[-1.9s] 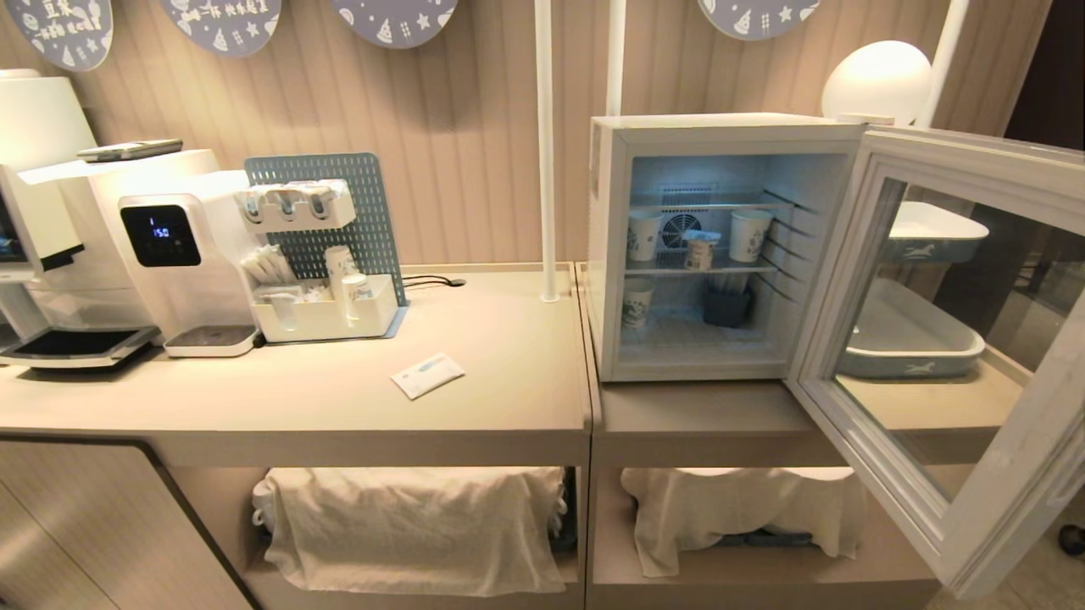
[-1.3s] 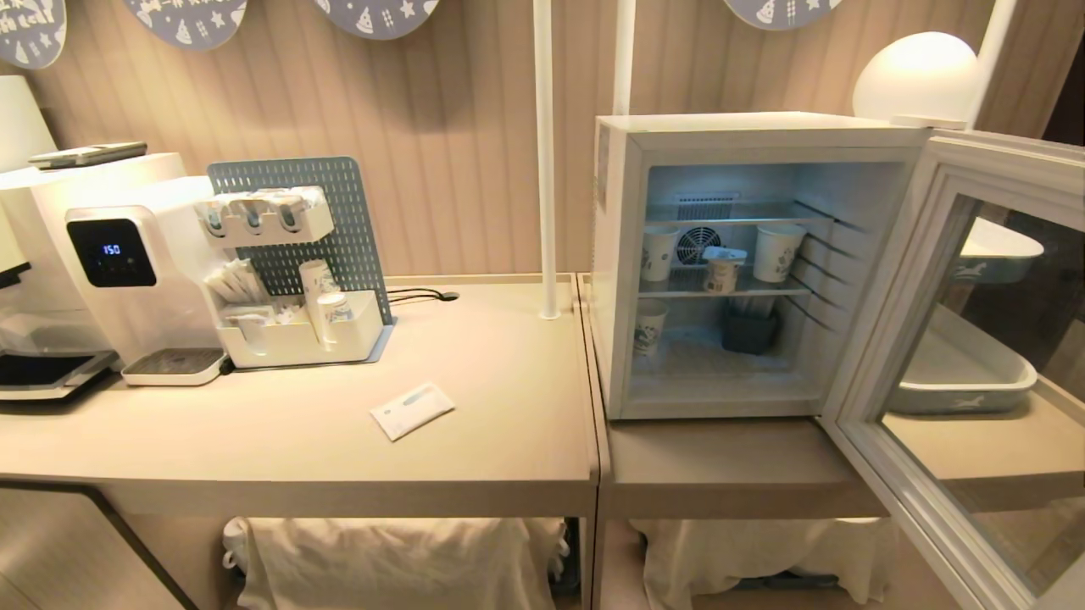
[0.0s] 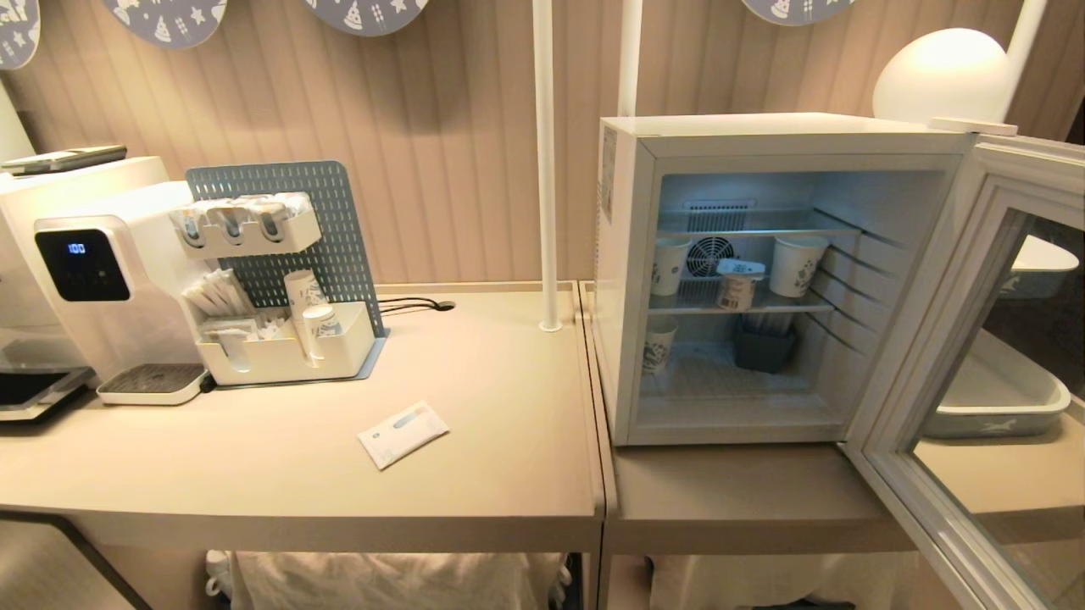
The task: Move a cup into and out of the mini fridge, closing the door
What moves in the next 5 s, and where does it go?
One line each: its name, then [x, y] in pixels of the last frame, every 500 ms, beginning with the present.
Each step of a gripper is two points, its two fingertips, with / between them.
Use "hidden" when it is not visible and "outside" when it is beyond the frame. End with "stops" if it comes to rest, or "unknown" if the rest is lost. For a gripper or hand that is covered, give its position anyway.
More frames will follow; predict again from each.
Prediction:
robot's right gripper: outside outside [1007, 503]/[1009, 502] [891, 454]/[892, 453] [803, 398]/[804, 398] [779, 345]/[781, 345] [753, 333]/[766, 333] [720, 315]/[771, 316] [720, 305]/[783, 308] [712, 298]/[778, 301] [712, 297]/[768, 298]

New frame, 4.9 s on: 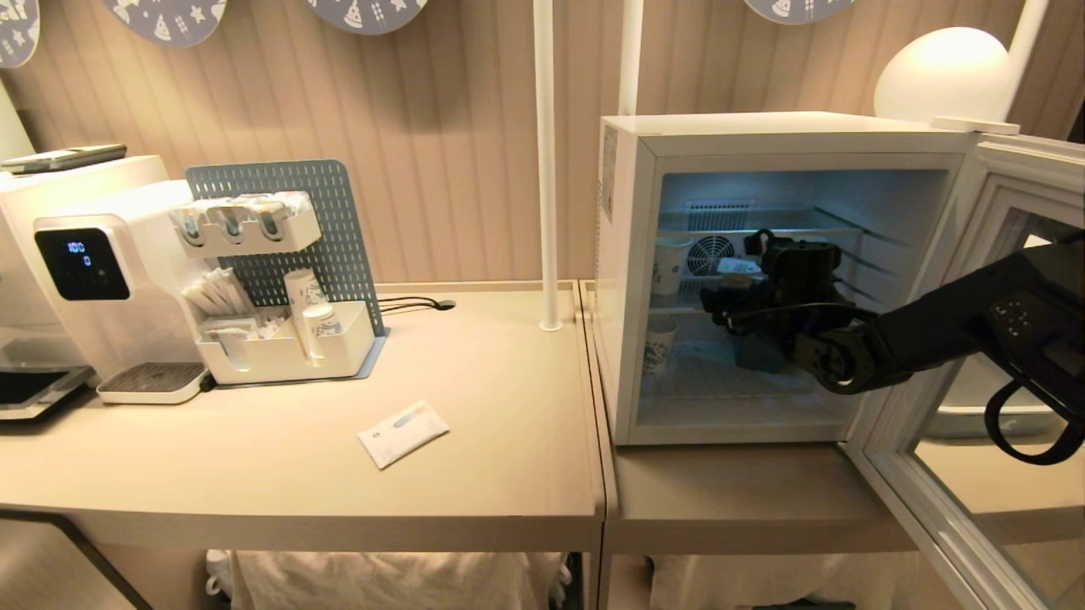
small sealed yogurt cup: [737, 285] [743, 286] [767, 292] [796, 299] [861, 313] [945, 331] [1020, 377] hidden hidden hidden hidden
robot's right gripper: [708, 296]/[771, 298] [732, 301]/[754, 301] [745, 304]/[769, 305] [773, 316]/[799, 317] [822, 331]/[853, 332] [898, 352]/[933, 352] [962, 412]/[995, 405] [1059, 443]/outside outside outside/[809, 287] outside

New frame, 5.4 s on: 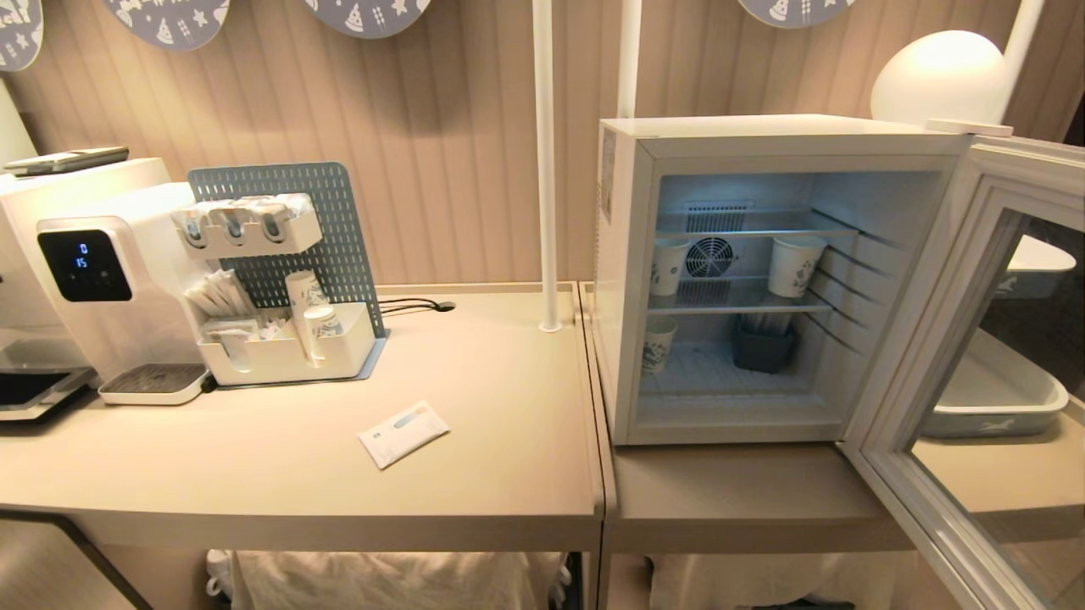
white-framed glass mini fridge door: [1041, 386] [1041, 386] [1041, 386] [1048, 386] [1055, 386] [1068, 398] [1077, 413] [1078, 428] hidden hidden hidden

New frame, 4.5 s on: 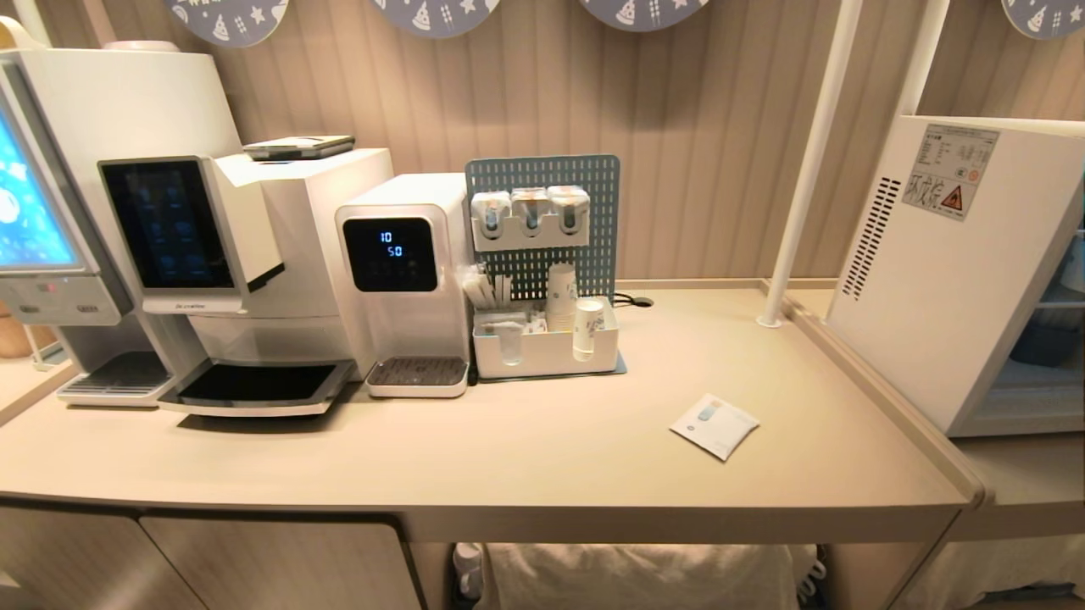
small sealed yogurt cup: hidden hidden hidden [861, 432] [738, 423] [695, 432] [685, 442] stops
robot's right gripper: outside outside [1027, 521]/[1058, 518] [832, 454]/[854, 451] [716, 444]/[735, 434] [680, 450]/[697, 440] [674, 460]/[691, 452] [679, 460]/[696, 452] [679, 460]/[696, 451] [674, 461]/[702, 448] [668, 469]/[714, 449]

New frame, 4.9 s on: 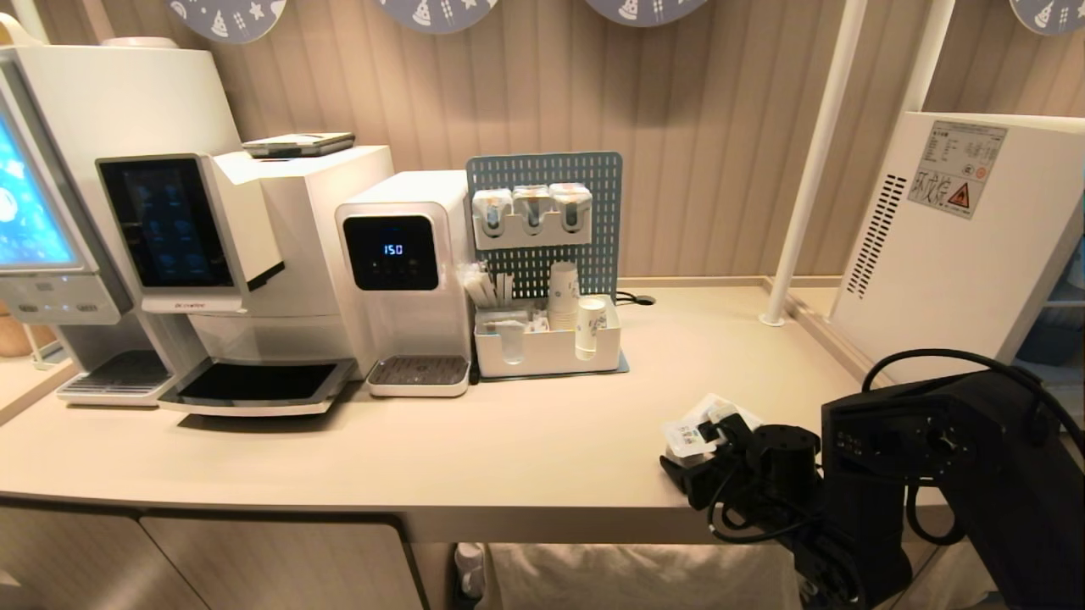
small sealed yogurt cup: [685, 447] [685, 447] [685, 447] [685, 447] [685, 447] [684, 445] [678, 433] [673, 418] [656, 404] [602, 405] [543, 407]
robot's right gripper: [667, 464]/[709, 446] [693, 489]/[747, 464] [777, 463]/[835, 447] [1030, 365]/[1033, 365] outside stops

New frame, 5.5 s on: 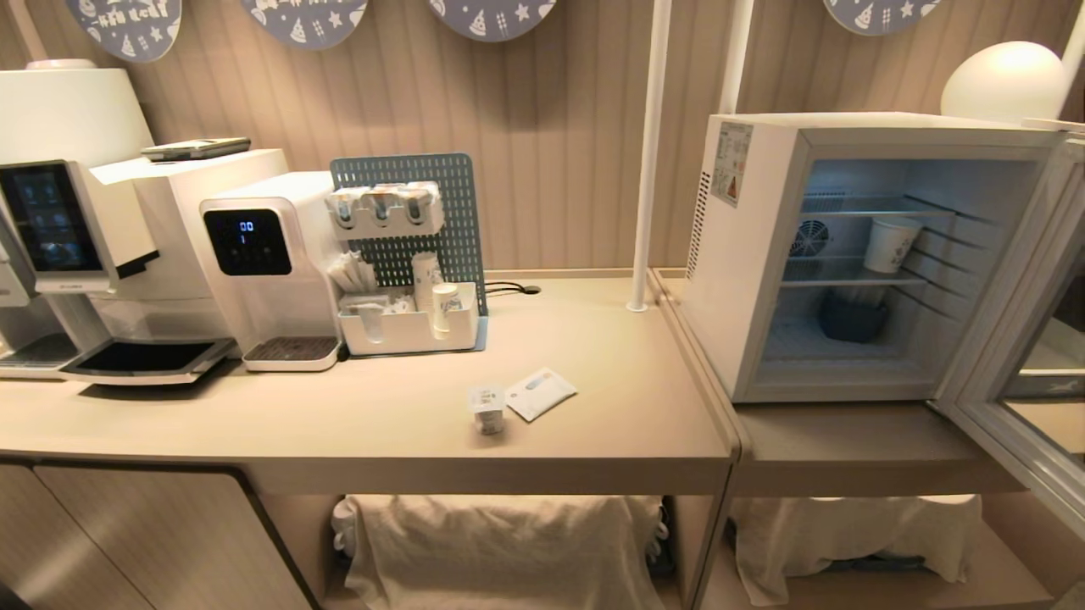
small sealed yogurt cup: [488, 410] [426, 413] [367, 415] [308, 417] [249, 419] [202, 421] [192, 424] stops
white-framed glass mini fridge door: [1061, 359] [1030, 353] [983, 355] [936, 358] [888, 361] [813, 367] [800, 369] [799, 369] [795, 369] [772, 370] [736, 371]
robot's right gripper: outside outside outside outside outside outside outside [965, 411]/[965, 411] [909, 445]/[908, 444] [840, 399]/[840, 399] [730, 347]/[731, 347]

